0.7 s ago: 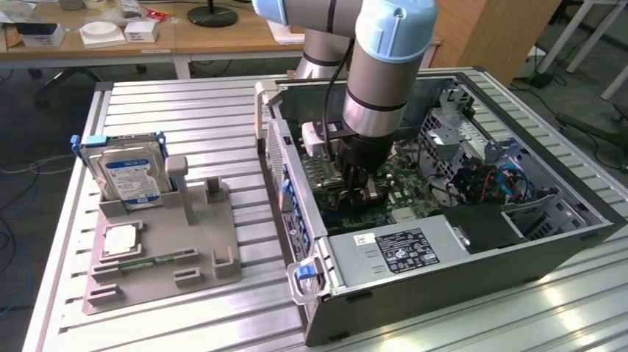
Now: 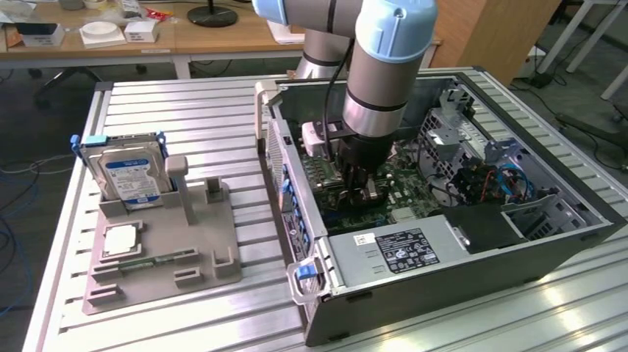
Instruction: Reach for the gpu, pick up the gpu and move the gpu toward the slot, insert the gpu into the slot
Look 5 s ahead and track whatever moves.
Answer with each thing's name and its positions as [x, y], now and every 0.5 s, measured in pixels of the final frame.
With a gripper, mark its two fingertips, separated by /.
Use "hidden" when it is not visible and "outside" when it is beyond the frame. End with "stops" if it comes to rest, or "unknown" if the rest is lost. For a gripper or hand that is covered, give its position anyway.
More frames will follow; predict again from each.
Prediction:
gripper: [347, 201]/[350, 209] [347, 201]/[350, 209] [347, 203]/[350, 211] [347, 203]/[350, 211] [346, 202]/[350, 211] [346, 201]/[351, 212] [347, 198]/[352, 209] [349, 193]/[354, 204] [351, 187]/[356, 198] [353, 181]/[358, 192] [355, 179]/[359, 189]

